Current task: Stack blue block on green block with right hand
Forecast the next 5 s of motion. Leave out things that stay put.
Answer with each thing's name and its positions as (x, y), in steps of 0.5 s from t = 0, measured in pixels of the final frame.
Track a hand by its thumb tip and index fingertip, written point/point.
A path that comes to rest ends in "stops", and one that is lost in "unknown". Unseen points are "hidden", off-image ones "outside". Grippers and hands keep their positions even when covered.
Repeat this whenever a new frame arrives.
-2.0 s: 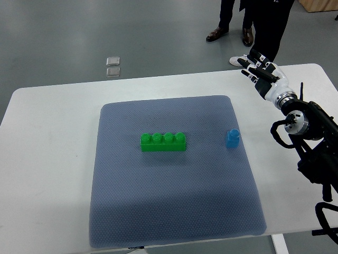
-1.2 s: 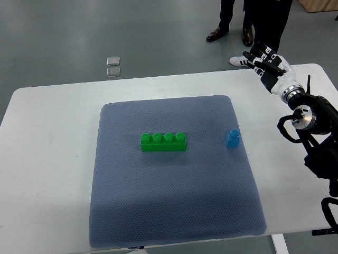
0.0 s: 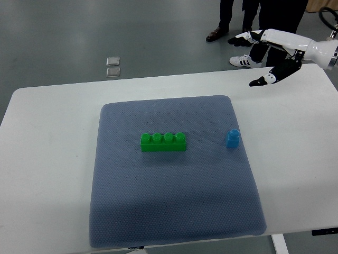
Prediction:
right robot hand: (250, 85)/(228, 41) (245, 108)/(213, 80) (240, 113)/(207, 90) (245, 132)/(211, 113) (249, 147)/(214, 130) (247, 142)/(214, 123) (244, 108)/(222, 78) (248, 73)/(243, 41) (247, 91)/(242, 62) (245, 114)/(232, 85) (243, 137)/(222, 109)

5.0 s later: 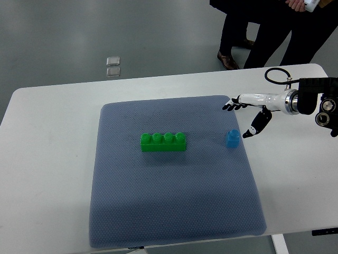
small blue block: (233, 139) (233, 139) (233, 139) (233, 139) (233, 139) (232, 138) (229, 134) (223, 125) (169, 112) (138, 121) (146, 127)
right robot hand: (243, 137)/(222, 108) (243, 143)/(225, 120) (241, 144)/(225, 123) (239, 144)/(227, 130) (238, 143)/(226, 131) (238, 142)/(228, 130) (235, 137)/(225, 126) (229, 127)/(219, 117) (178, 113)/(164, 105) (147, 120)/(130, 116) (155, 125)/(139, 122)

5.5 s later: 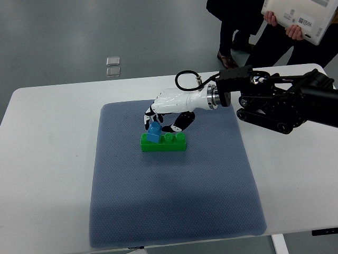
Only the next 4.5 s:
small blue block: (154, 132) (163, 133) (166, 132) (169, 135) (168, 138) (168, 138) (170, 136) stops
right robot hand: (162, 129)/(147, 129) (171, 130)/(156, 130) (174, 129)/(159, 129) (176, 132)/(162, 132) (176, 134)/(161, 134) (177, 134)/(162, 134) (179, 133)/(163, 131) (186, 116)/(172, 108) (198, 86)/(190, 64) (208, 62)/(204, 29)

